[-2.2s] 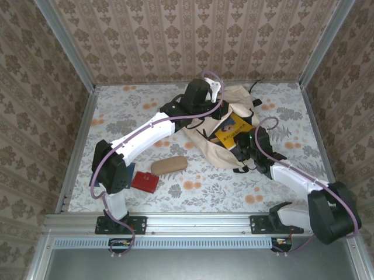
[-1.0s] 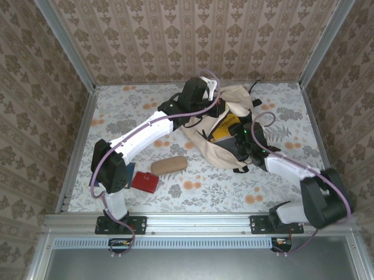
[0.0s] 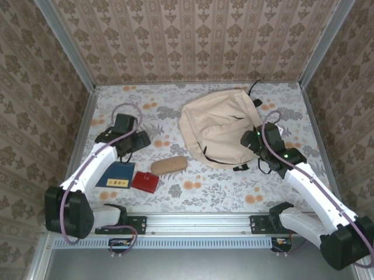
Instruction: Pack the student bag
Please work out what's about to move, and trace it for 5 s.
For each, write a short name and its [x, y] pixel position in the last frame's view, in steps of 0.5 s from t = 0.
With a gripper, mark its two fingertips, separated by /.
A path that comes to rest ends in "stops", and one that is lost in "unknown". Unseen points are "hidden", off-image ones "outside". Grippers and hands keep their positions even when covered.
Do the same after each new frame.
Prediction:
blue book with yellow label: [116, 175] [116, 174] [136, 157] [151, 148] [152, 146] [153, 146] [154, 146] [154, 144] [152, 142] [154, 140] [164, 131]
robot's left gripper: [129, 148]/[145, 141] [117, 171]/[130, 159] [135, 155]/[148, 145] [154, 141]/[166, 135] [137, 156]/[144, 151] [142, 156]/[146, 153] [145, 156]/[148, 153] [147, 154]/[149, 152] [150, 152]/[153, 150] [151, 152]/[154, 150] [135, 137]/[144, 130]
robot's right gripper: [247, 137]/[264, 147] [228, 136]/[245, 143] [227, 137]/[244, 143] [212, 138]/[229, 142] [169, 138]/[181, 137] [163, 144]/[173, 143] [163, 145]/[171, 144] [165, 141]/[171, 141] [156, 136]/[162, 137] [160, 139]/[164, 140] [169, 132]/[170, 131]

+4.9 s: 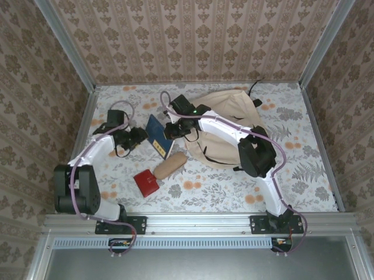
blue book with yellow label: [160, 136] [181, 107] [191, 125] [192, 127] [190, 122] [183, 111] [181, 100] [179, 99] [178, 98] [193, 104] [239, 109]
robot's left gripper: [140, 143]/[146, 138] [145, 115]/[160, 113] [159, 98]/[172, 106] [172, 105]/[179, 119] [180, 117]/[180, 119] [170, 107]/[172, 107] [167, 104]/[169, 103] [166, 107]/[167, 105] [166, 106]/[166, 105] [164, 117]/[169, 106] [180, 125]/[195, 122]
robot's right gripper: [167, 136]/[168, 136] [192, 109]/[193, 108] [202, 124]/[203, 123] [205, 126]/[206, 125] [206, 126]/[206, 124] [213, 114]/[228, 107] [194, 120]/[204, 130] [184, 108]/[186, 121] [184, 108]/[184, 115] [192, 113]/[193, 115] [243, 116]/[244, 117]

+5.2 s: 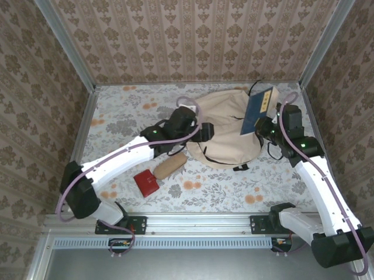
blue book with yellow label: [257, 111] [275, 123] [279, 128] [279, 130] [268, 132] [248, 133] [236, 132] [232, 129] [228, 126] hidden hidden
robot's left gripper: [193, 129]/[210, 129] [228, 148]/[242, 153] [236, 157]/[243, 160] [238, 156]/[238, 156] [222, 115]/[222, 115] [225, 110]/[225, 110] [224, 109]/[224, 109] [223, 110]/[223, 110] [223, 110]/[223, 110] [217, 110]/[226, 111] [184, 123]/[195, 120]
robot's right gripper: [259, 123]/[260, 124] [280, 135]/[282, 136] [279, 138]/[281, 139] [279, 139]/[281, 140] [273, 140]/[275, 141] [253, 146]/[254, 147] [236, 136]/[237, 137] [229, 127]/[230, 128] [230, 123]/[237, 127] [252, 137]/[261, 143] [251, 139]/[262, 146]

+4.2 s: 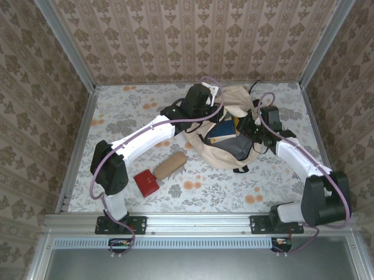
beige backpack: [223, 128] [223, 128] [223, 128] [222, 128] [207, 125] [197, 122] [197, 122] stops
robot's left gripper: [222, 109]/[222, 109] [199, 113]/[212, 114] [188, 131]/[196, 128] [195, 129]/[196, 129] [180, 125]/[180, 125] [167, 131]/[167, 131] stops
robot's right gripper: [238, 126]/[245, 131] [261, 140]/[272, 147] [238, 142]/[250, 148] [234, 147]/[245, 153] [225, 147]/[234, 151] [213, 125]/[221, 127] [196, 139]/[207, 137] [189, 146]/[195, 144] [190, 144]/[192, 144] [209, 143]/[209, 143] [226, 138]/[226, 138]

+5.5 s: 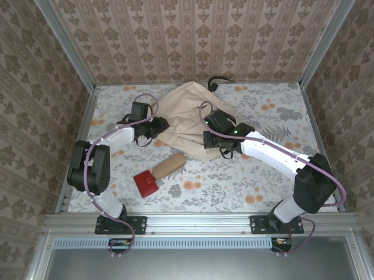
robot's left gripper: [162, 130]/[167, 126] [171, 143]/[179, 135] [182, 146]/[187, 138] [184, 145]/[185, 144] [185, 144]/[185, 144] [181, 142]/[181, 142] [178, 145]/[182, 141] [177, 155]/[183, 146] [181, 151]/[182, 150] [181, 146]/[181, 146] [181, 144]/[181, 144]
robot's right gripper: [210, 138]/[210, 138] [193, 138]/[193, 138] [196, 143]/[196, 143] [201, 148]/[201, 147] [210, 146]/[210, 146] [219, 141]/[219, 141] [203, 142]/[204, 142] [193, 138]/[194, 138] [193, 142]/[193, 142] [210, 140]/[211, 140] [215, 136]/[215, 136]

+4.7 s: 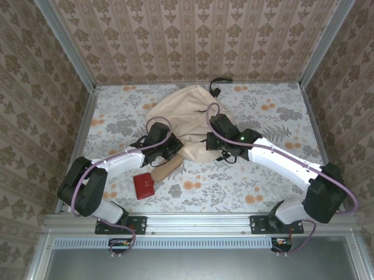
beige backpack: [191, 123] [191, 122] [186, 120] [182, 121] stops
robot's left gripper: [181, 146]/[181, 146] [180, 143]/[180, 143] [165, 137]/[165, 137] [156, 137]/[156, 136] [149, 139]/[156, 132] [166, 143]/[169, 139] [167, 141]/[167, 140] stops
robot's right gripper: [212, 138]/[213, 138] [213, 136]/[214, 136] [197, 138]/[197, 138] [202, 138]/[202, 138] [187, 144]/[195, 145] [183, 143]/[191, 144] [175, 142]/[186, 141] [171, 147]/[177, 145] [174, 142]/[183, 139] [171, 144]/[177, 141] [172, 145]/[176, 142]

